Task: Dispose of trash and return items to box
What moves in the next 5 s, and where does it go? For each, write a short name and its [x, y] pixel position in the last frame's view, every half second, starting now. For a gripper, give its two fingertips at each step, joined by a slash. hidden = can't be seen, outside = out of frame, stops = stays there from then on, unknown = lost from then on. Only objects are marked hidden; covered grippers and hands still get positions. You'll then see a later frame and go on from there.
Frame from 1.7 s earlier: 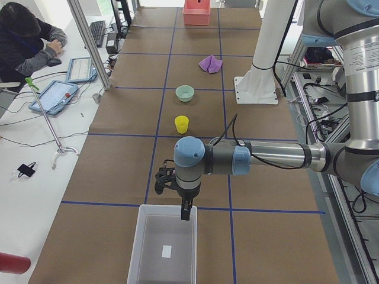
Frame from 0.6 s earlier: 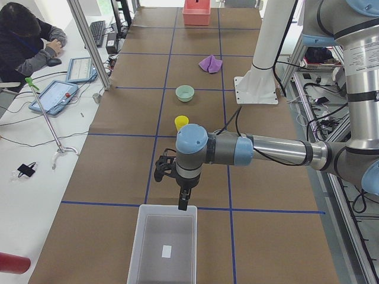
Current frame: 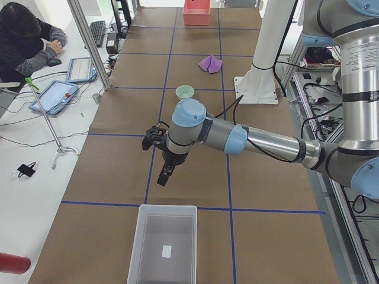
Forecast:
yellow cup: hidden hidden hidden [182, 124] [182, 124] [182, 124] [181, 124] [181, 123] [179, 131] [168, 177] [163, 211]
robot's left gripper: [161, 181]/[172, 163] [169, 158]/[177, 140] [175, 139]/[178, 124] [178, 129]/[179, 116] [179, 130]/[180, 119] [180, 131]/[181, 122] [180, 127]/[180, 126] [180, 125]/[180, 124] [176, 137]/[176, 137] [160, 183]/[160, 182] [154, 224]/[155, 223]
robot's right gripper: [193, 2]/outside [192, 6]/[191, 1] [191, 10]/[191, 5] stops

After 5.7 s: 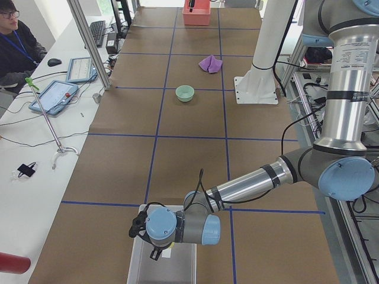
yellow cup: [166, 241] [165, 246] [164, 250] [163, 255] stops
robot's left gripper: [162, 245]/[162, 245] [165, 248]/[165, 248] [163, 257]/[163, 257] [159, 261]/[160, 260] [140, 257]/[149, 243] [128, 216]/[138, 193] [154, 160]/[157, 141] [171, 118]/[172, 104] [184, 103]/[183, 91] [187, 105]/[185, 95] [186, 105]/[185, 98]
robot's right gripper: [191, 13]/[191, 8] [191, 13]/[190, 8] [191, 13]/[190, 8] [191, 13]/[190, 8] [191, 13]/[190, 8] [191, 14]/[190, 8] [191, 14]/[190, 9] [190, 15]/[191, 11] [189, 20]/[190, 16] [189, 27]/[190, 22] [189, 28]/[191, 23]

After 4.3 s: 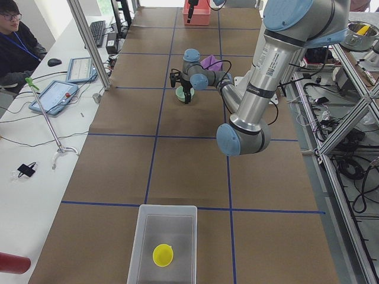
light green bowl: [185, 93] [185, 93] [185, 93] [179, 88] [172, 117] [165, 148] [155, 182] hidden hidden hidden hidden
robot's left gripper: [186, 104]/[185, 94] [187, 105]/[186, 96] [185, 100]/[185, 100] [179, 97]/[179, 96] [174, 110]/[174, 110] [163, 144]/[163, 143] [144, 199]/[145, 198] [144, 234]/[144, 233] [146, 242]/[146, 241] [148, 238]/[148, 238] [150, 239]/[151, 238]
robot's right gripper: [189, 26]/[190, 21] [189, 28]/[191, 23] [189, 28]/[190, 23] [189, 28]/[190, 23] [188, 33]/[189, 29] [188, 39]/[189, 35] [187, 43]/[188, 38] stops

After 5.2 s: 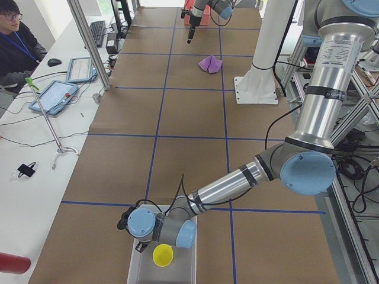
robot's left gripper: [149, 239]/[150, 237] [134, 232]/[144, 216] [140, 223]/[149, 201] [186, 236]/[189, 213] [181, 223]/[183, 200] [175, 215]/[177, 192] stops
robot's right gripper: [187, 46]/[188, 40] [188, 47]/[189, 41] [188, 47]/[190, 42] [189, 48]/[190, 43] [190, 49]/[191, 44] [201, 57]/[202, 51] [212, 55]/[212, 47] [217, 61]/[218, 54] [213, 61]/[214, 56] [209, 60]/[210, 55] [210, 62]/[211, 57]

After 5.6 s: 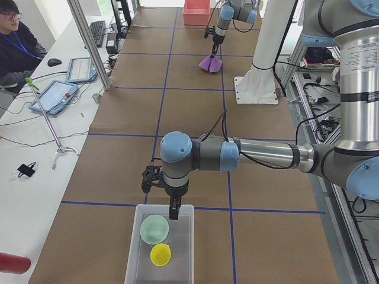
purple cloth: [211, 64] [202, 48] [193, 32] [188, 14] [191, 7] [195, 3] [198, 10] stops
robot's left gripper: [175, 217]/[178, 194] [177, 218]/[180, 196] [182, 221]/[184, 198] [187, 224]/[189, 201] [189, 225]/[190, 202] stops
robot's right gripper: [210, 60]/[210, 60] [206, 47]/[206, 46] [194, 26]/[194, 25] [190, 5]/[190, 5] outside outside outside outside outside [191, 6]/[192, 1] [194, 11]/[194, 5]

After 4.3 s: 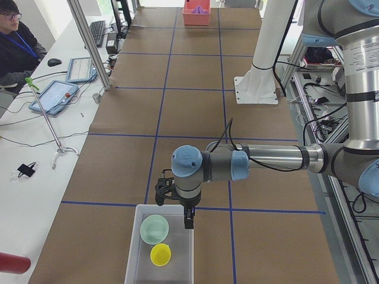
robot's left gripper: [190, 225]/[191, 202] [192, 226]/[193, 203] [192, 226]/[193, 203] [187, 223]/[189, 201] [185, 219]/[187, 196] stops
robot's right gripper: [190, 3]/outside [193, 10]/[194, 4] [196, 11]/[196, 6] stops

